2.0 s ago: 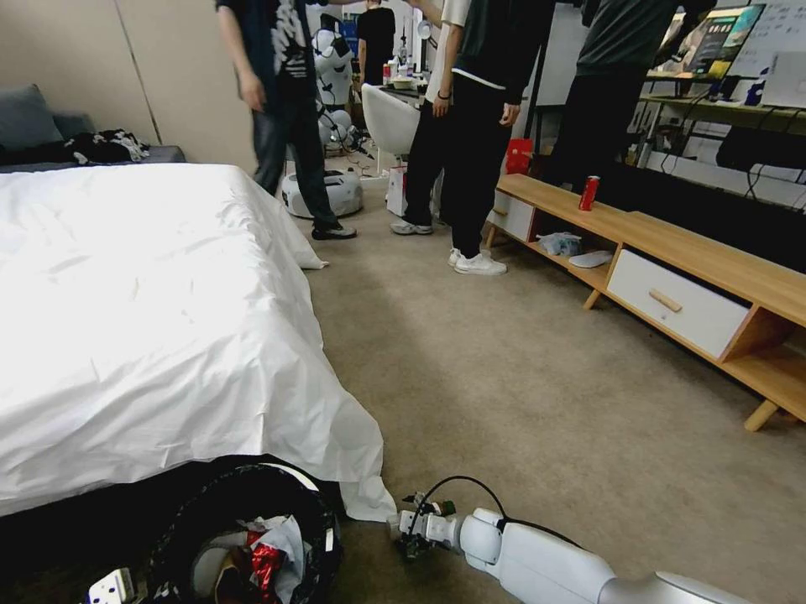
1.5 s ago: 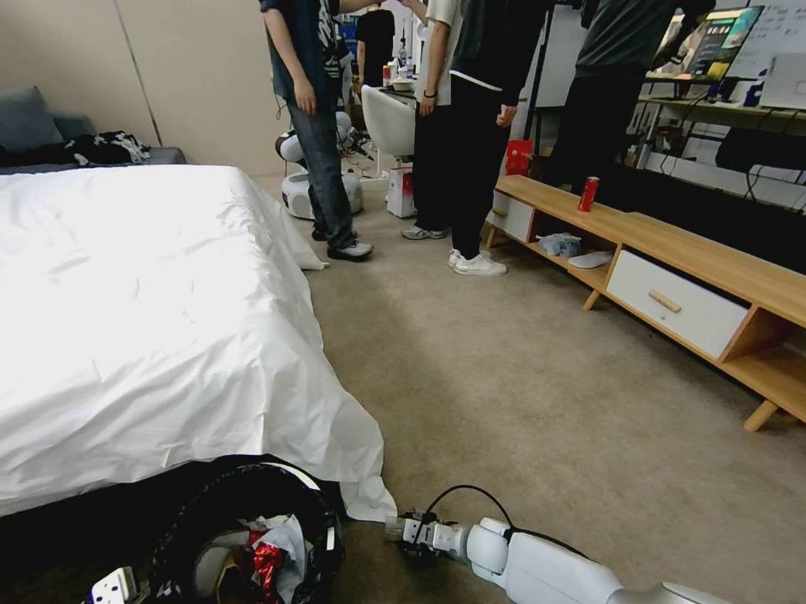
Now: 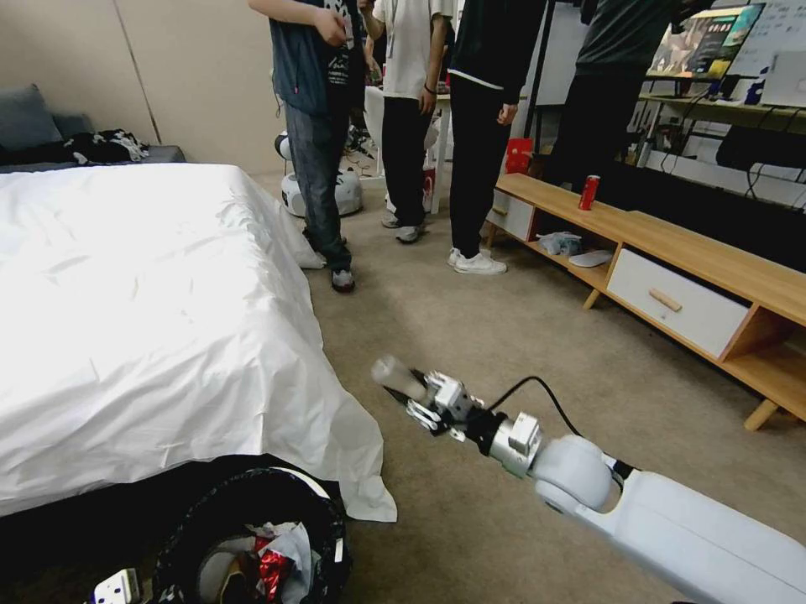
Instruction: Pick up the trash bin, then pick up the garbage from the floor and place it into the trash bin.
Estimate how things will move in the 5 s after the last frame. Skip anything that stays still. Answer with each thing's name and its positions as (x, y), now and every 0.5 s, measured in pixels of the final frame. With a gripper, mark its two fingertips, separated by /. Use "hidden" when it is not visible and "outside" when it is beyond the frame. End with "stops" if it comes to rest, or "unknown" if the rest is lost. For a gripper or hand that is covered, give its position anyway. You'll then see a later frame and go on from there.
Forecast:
clear plastic bottle: (403, 380) (316, 393) (230, 427) (173, 478) (177, 504) (197, 517) (199, 522) (199, 531) (220, 549) (244, 564) (250, 568)
robot's left gripper: (184, 581)/(184, 580) (186, 578)/(186, 578) (186, 574)/(186, 573) (183, 567)/(184, 567) stops
robot's right gripper: (409, 384)/(399, 400) (303, 358)/(288, 378) (220, 414)/(204, 438) (166, 480)/(149, 508) (177, 504)/(161, 532) (193, 513)/(179, 540) (196, 517)/(183, 543) (192, 520)/(175, 552) (211, 499)/(173, 576) (224, 485)/(189, 553) (241, 406)/(200, 466)

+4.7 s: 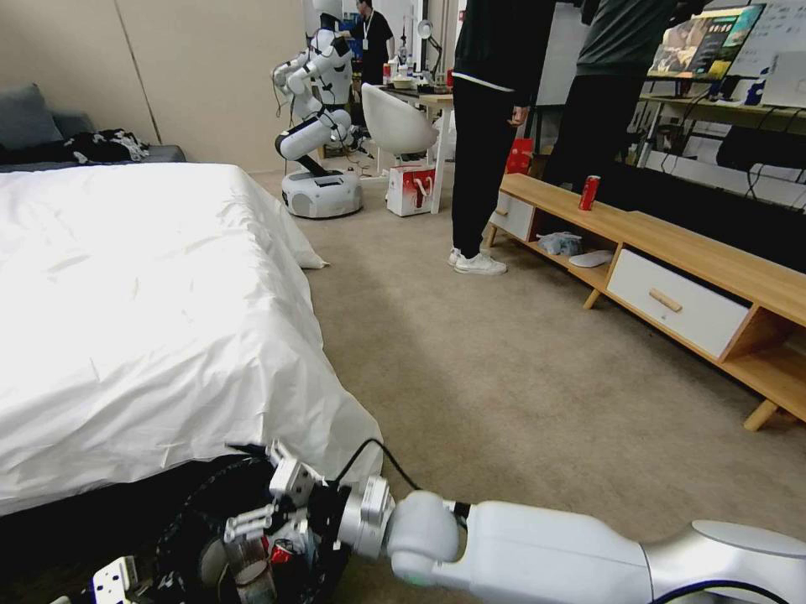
clear plastic bottle: (251, 569) (250, 567) (248, 564) (245, 565) (249, 565) (257, 564) (258, 561) (259, 558) (261, 559) (266, 560) (268, 558)
robot's left gripper: (184, 567)/(185, 567) (184, 568)/(184, 568) (182, 567)/(183, 567) (177, 569)/(177, 568) (175, 571)/(175, 570) (185, 567)/(186, 567) (182, 559)/(183, 559) (183, 557)/(183, 557) (185, 559)/(186, 558) (190, 557)/(191, 557) (193, 553)/(194, 553)
robot's right gripper: (230, 461)/(193, 526) (261, 363)/(216, 418) (379, 264)/(329, 302) (509, 249)/(453, 268) (653, 286)/(582, 286) (652, 358)/(578, 360) (647, 383)/(575, 385) (648, 390)/(576, 392) (646, 399)/(574, 402) (639, 402)/(569, 405) (637, 406)/(566, 407)

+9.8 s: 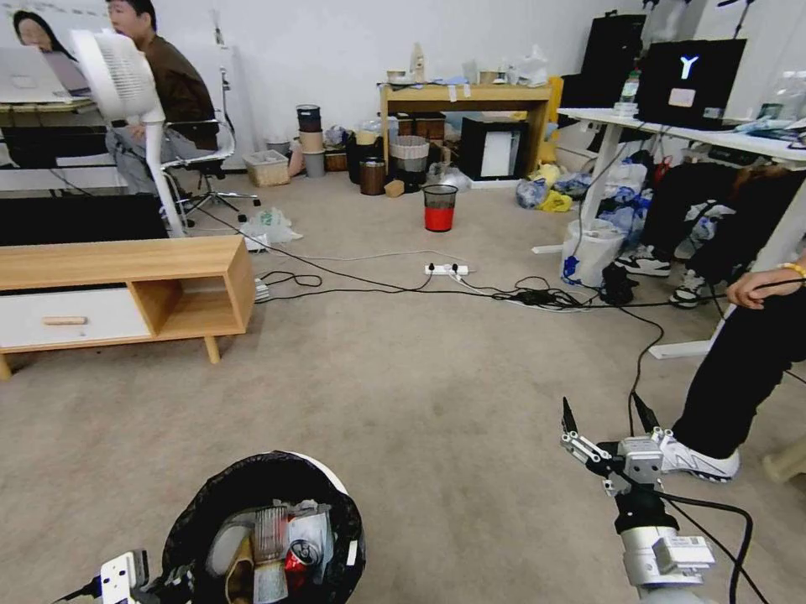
robot's right gripper: (637, 400)/(567, 404) (637, 400)/(567, 404) (634, 399)/(565, 403) (632, 398)/(564, 403) (630, 398)/(562, 403) (629, 397)/(561, 402) (627, 399)/(560, 404) (626, 398)/(559, 404) stops

